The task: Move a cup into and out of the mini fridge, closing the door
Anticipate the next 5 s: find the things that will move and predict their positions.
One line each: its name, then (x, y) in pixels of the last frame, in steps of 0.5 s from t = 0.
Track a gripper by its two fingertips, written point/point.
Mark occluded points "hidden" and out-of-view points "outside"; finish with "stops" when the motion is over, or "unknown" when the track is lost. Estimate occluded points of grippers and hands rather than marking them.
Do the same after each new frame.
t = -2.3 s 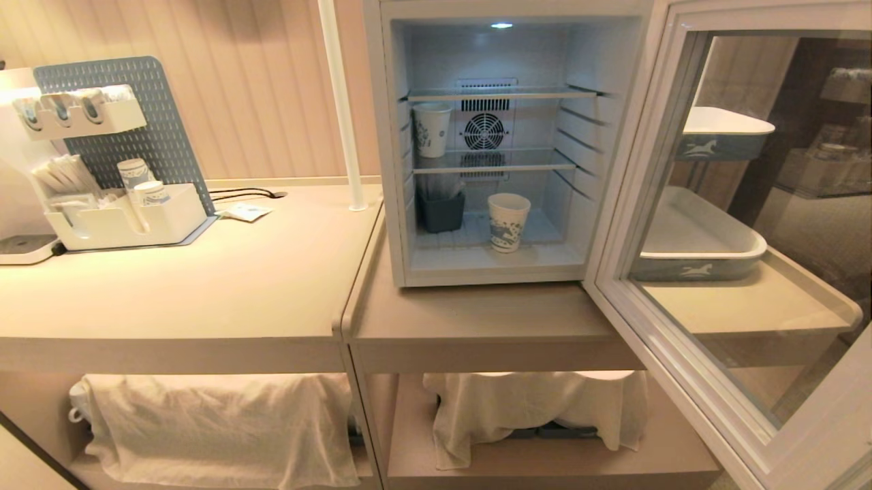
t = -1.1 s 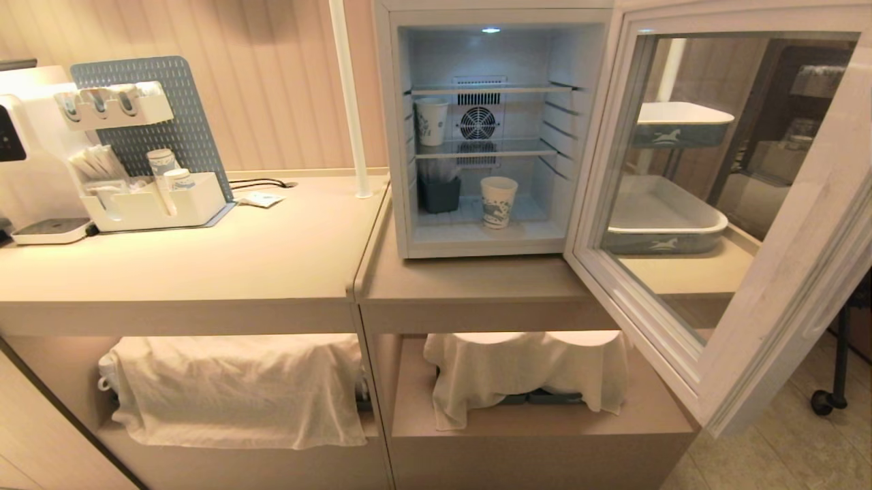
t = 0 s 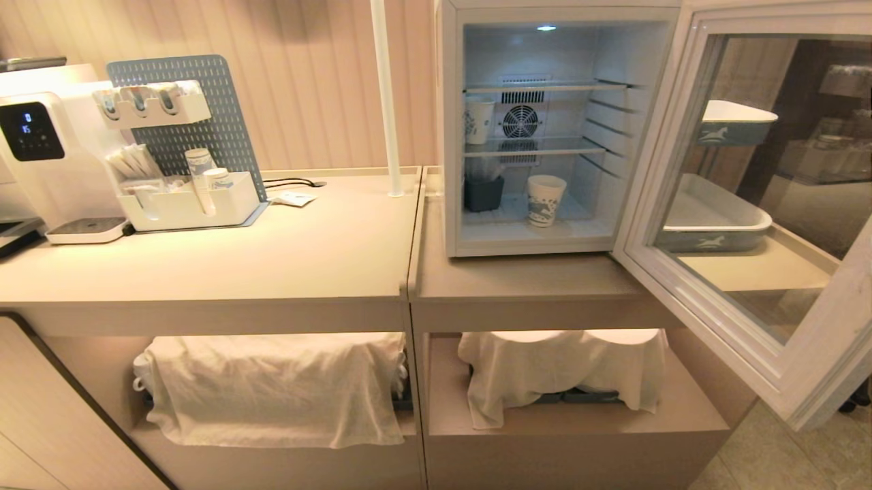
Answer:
white paper cup with blue pattern: (545, 200) (592, 199) (636, 197) (645, 201) (675, 220) (705, 240) stops
robot's right gripper: outside outside outside outside outside outside outside outside (832, 381)/(834, 382) (718, 331)/(720, 332) (713, 304)/(715, 304)

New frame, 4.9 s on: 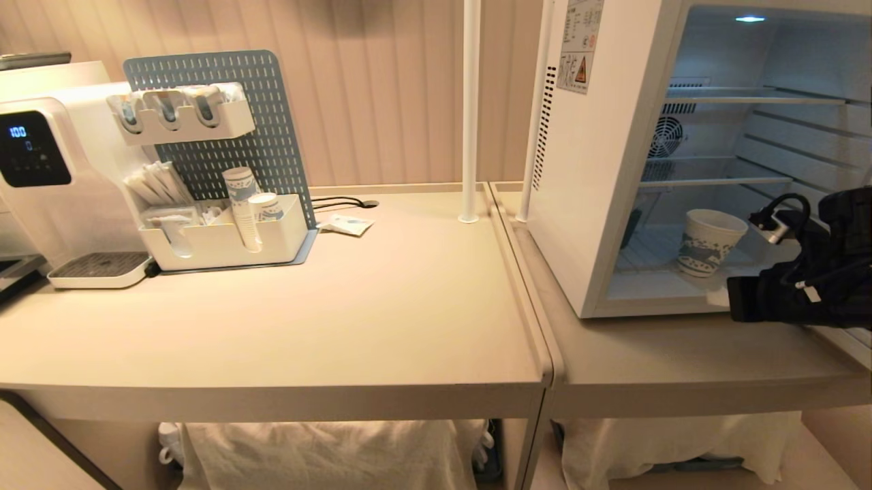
white paper cup with blue pattern: (708, 242) (708, 242) (708, 242) (708, 242) (708, 242) (708, 242) (708, 242) (710, 241) (707, 240) (708, 241) (735, 247)
robot's right gripper: (711, 305)/(713, 304) (711, 307)/(730, 306) (696, 298)/(744, 295) (694, 262)/(753, 258) (682, 251)/(743, 246) (670, 251)/(729, 247) (667, 248)/(724, 245) (666, 244)/(724, 241) (679, 244)/(711, 242) (684, 245)/(712, 243) (706, 246)/(736, 244)

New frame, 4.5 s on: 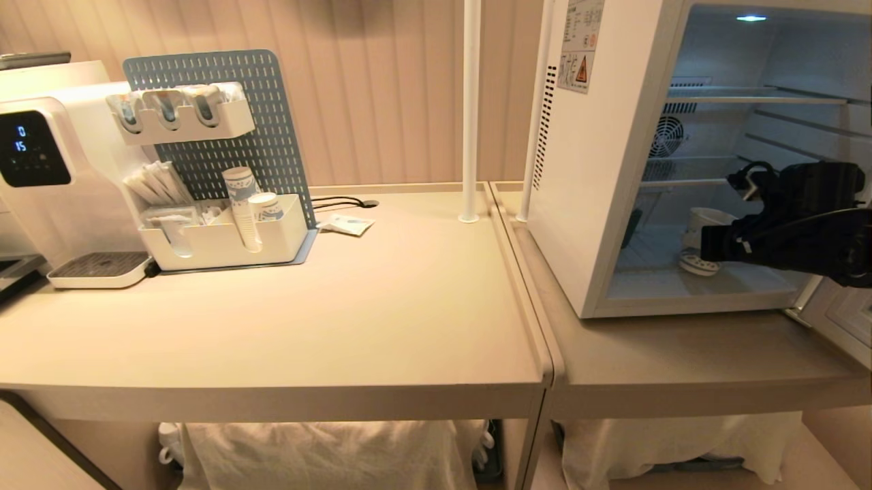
white paper cup with blue pattern: (708, 241) (737, 247) (815, 360) (860, 442) hidden hidden hidden hidden hidden hidden hidden
robot's right gripper: (685, 244)/(712, 243) (709, 248)/(739, 247) (780, 342)/(817, 338) outside outside outside outside stops

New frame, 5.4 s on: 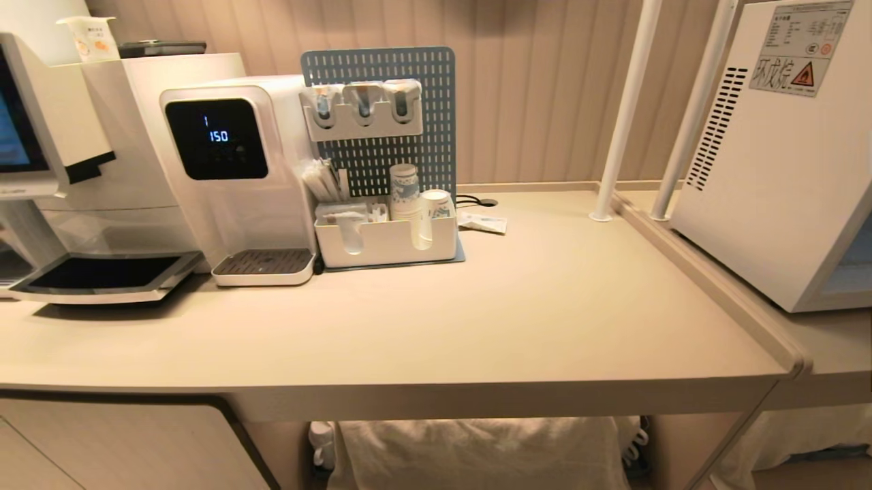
white paper cup with blue pattern: hidden hidden hidden hidden hidden (631, 260) (603, 268) (582, 282) (578, 289) stops
robot's right gripper: outside outside outside outside (849, 403)/outside (636, 279)/(662, 276) (578, 272)/(602, 263) (566, 291)/(590, 283) (556, 291)/(589, 282) (554, 296)/(598, 283) (592, 301)/(620, 290)

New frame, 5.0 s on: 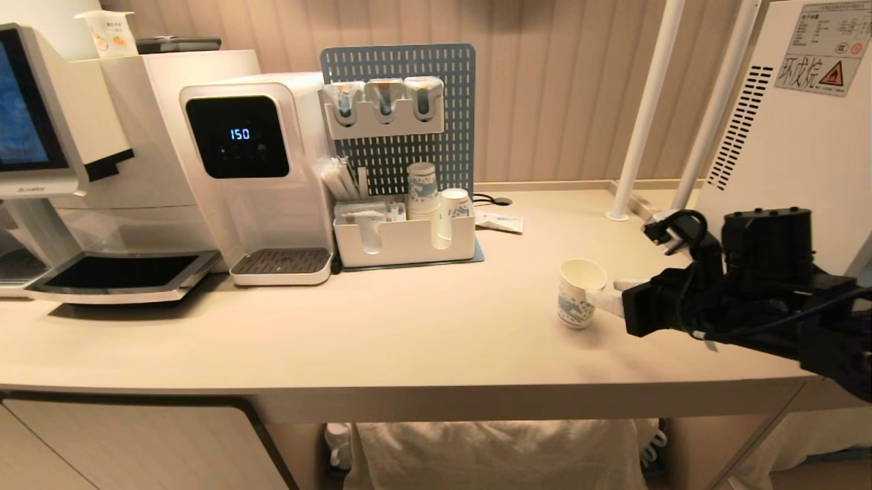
white paper cup with blue pattern: (580, 293) (580, 293) (580, 293) (580, 293) (580, 293) (580, 293) (580, 293) (571, 278) (560, 261) (545, 256) (492, 257)
robot's right gripper: (592, 301)/(620, 290) (669, 304)/(671, 303) (838, 406)/(841, 406) outside outside outside outside stops

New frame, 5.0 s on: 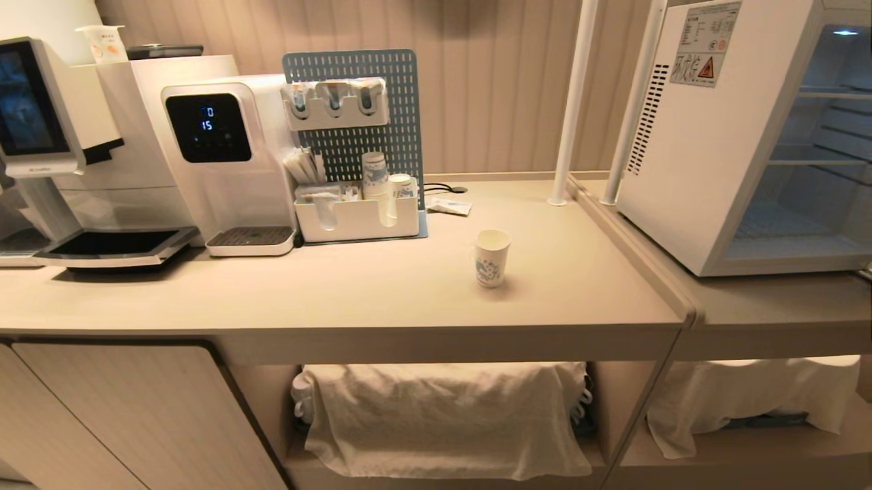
white paper cup with blue pattern: (492, 257) (438, 258) (390, 259) (349, 260) (309, 261) (300, 250) (312, 233) (316, 225) (299, 225) (268, 225) (238, 226)

